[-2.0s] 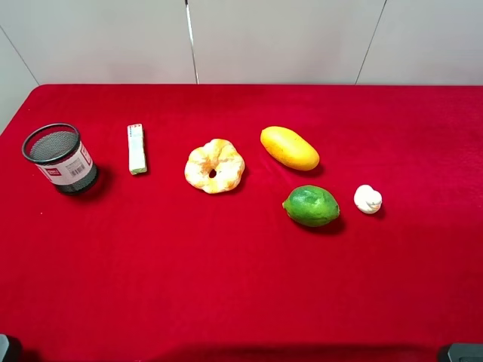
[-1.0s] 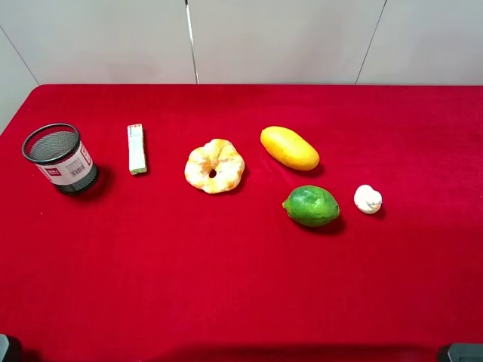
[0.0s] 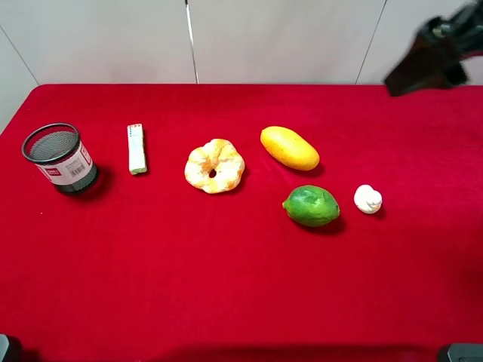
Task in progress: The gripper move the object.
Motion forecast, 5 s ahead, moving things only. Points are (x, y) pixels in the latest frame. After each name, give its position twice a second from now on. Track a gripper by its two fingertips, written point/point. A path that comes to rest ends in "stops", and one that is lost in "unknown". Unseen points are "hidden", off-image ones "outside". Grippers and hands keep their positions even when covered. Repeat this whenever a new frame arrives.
ring-shaped bread: (214, 166) (214, 166) (214, 166) (214, 166) (214, 166) (215, 166) (215, 165) (218, 165) (222, 159) (224, 154) (229, 143)
black robot gripper: (392, 94)/(387, 82) (307, 102)/(317, 92) (239, 114)/(255, 104) (213, 141)/(228, 127) (208, 162)/(225, 142) (209, 170)/(227, 145) (212, 175)/(229, 148) (214, 173)/(228, 150) (219, 166)/(230, 145) (223, 158)/(234, 138) (229, 147)/(240, 126)

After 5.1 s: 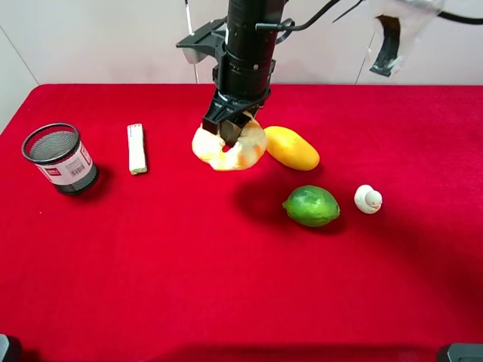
ring-shaped bread: (229, 141) (250, 122) (280, 94) (312, 85) (342, 106) (370, 135) (382, 144) (394, 154) (398, 160) (396, 162) (393, 164)
black robot gripper: (229, 146)/(241, 124) (250, 127)/(263, 104) (279, 97)/(294, 78) (310, 89)/(328, 72) (340, 109)/(359, 92) (369, 137)/(388, 122) (379, 146)/(399, 134) (390, 155)/(410, 145) (394, 162)/(415, 152) (386, 164)/(425, 153) (386, 157)/(438, 146)

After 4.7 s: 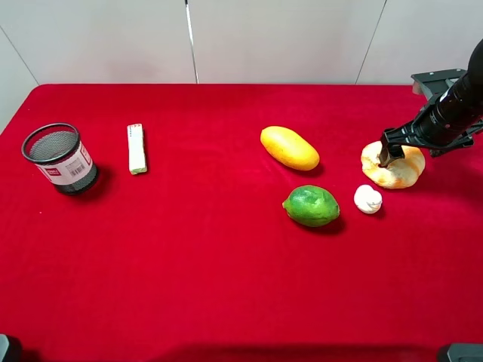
black robot gripper: (381, 166)/(432, 155) (391, 150)/(444, 140) (407, 133)/(468, 125) (420, 140)/(451, 131) (434, 146)/(433, 137) outside outside outside outside outside outside

